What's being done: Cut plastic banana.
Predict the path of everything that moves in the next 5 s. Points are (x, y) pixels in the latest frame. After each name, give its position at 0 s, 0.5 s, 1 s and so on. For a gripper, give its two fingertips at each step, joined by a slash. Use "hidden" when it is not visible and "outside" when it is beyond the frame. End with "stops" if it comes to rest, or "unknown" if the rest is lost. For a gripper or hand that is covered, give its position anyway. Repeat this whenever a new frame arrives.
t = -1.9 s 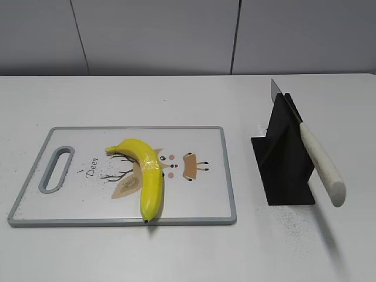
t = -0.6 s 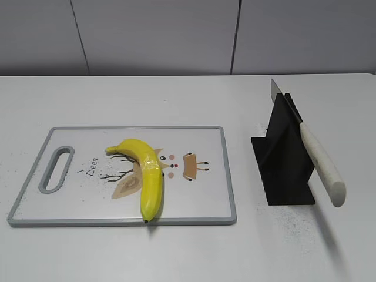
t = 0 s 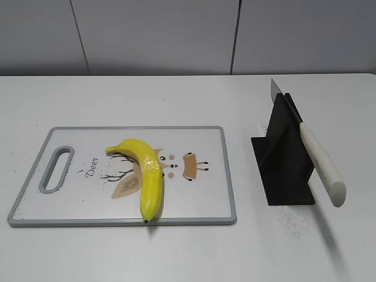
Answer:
white-handled kitchen knife: (308, 143) (308, 143) (308, 143) (308, 143) (308, 143) (304, 124) (298, 100) (292, 76) (253, 83) (201, 104) (170, 106)
robot's left gripper: outside outside outside outside outside outside outside outside outside outside (56, 71)/(59, 104)
robot's right gripper: outside outside outside (344, 168)/outside (305, 183)/(348, 178) (315, 187)/(328, 186) (331, 156)/(345, 156) (332, 109)/(345, 106) (304, 110)/(310, 101) (260, 114)/(261, 106) (231, 115)/(231, 107)

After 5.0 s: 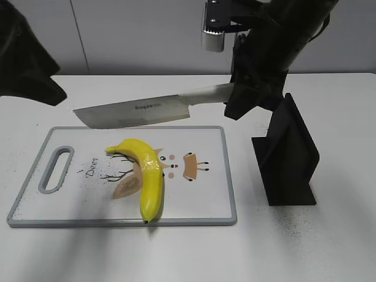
white-handled kitchen knife: (170, 106) (162, 102) (162, 104) (160, 153) (161, 157) (162, 123) (168, 95) (186, 101) (220, 100) (257, 99) (311, 98)
robot's left gripper: (56, 71)/(59, 104) (89, 103)/(85, 129) (91, 117)/(90, 119) (99, 162)/(99, 163) (100, 173)/(100, 175) (95, 122)/(95, 124) (94, 89)/(95, 113) (61, 65)/(84, 90) outside/(8, 114) outside outside
robot's right gripper: (231, 115)/(231, 107) (221, 113)/(221, 105) (219, 111)/(219, 104) (219, 154)/(219, 148) (219, 166)/(218, 159) (223, 120)/(223, 113) (224, 103)/(224, 95) (231, 110)/(233, 103) (232, 90)/(240, 87) (269, 119)/(280, 118) (332, 132)/(346, 132)

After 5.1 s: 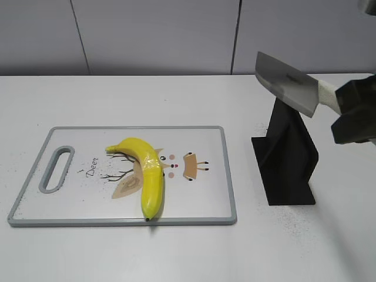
white-handled kitchen knife: (320, 98) (352, 112) (339, 114) (323, 133) (313, 145) (311, 148) stops
robot's right gripper: (342, 133)/(356, 133) outside (358, 147)/(373, 148) (328, 159)/(341, 160) (307, 166)/(333, 167) (307, 113)/(358, 107) outside outside stops

